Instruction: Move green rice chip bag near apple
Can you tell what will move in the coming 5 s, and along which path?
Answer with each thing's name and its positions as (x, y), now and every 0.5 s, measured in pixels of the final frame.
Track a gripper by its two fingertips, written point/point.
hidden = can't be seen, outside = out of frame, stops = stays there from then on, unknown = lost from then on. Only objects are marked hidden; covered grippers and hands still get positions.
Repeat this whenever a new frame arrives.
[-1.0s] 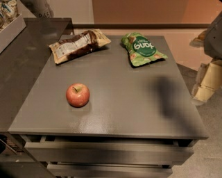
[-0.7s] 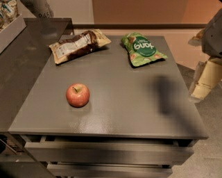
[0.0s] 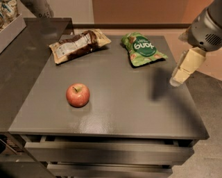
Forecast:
green rice chip bag: (143, 49) (143, 49) (143, 49) (143, 49) (143, 49) (143, 50) (142, 50) (144, 49) (145, 48) (143, 50) (134, 56)
robot gripper: (174, 84)/(180, 39) (158, 72)/(170, 39) (145, 63)/(160, 38) (134, 57)/(149, 37) (130, 56)/(143, 38) (128, 56)/(140, 40) (130, 57)/(138, 44) (134, 57)/(139, 49) (136, 56)/(140, 50) (136, 58)/(139, 52) (129, 64)/(132, 58)

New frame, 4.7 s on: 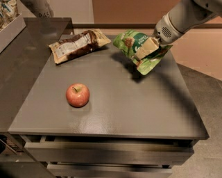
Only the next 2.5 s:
green rice chip bag: (143, 51) (130, 58) (117, 66) (108, 71) (104, 75) (102, 77)
robot gripper: (136, 58)/(139, 53) (126, 66)/(128, 61) (115, 74)/(118, 68) (107, 78)/(110, 72) (103, 82)/(106, 75) (102, 83)/(104, 77)

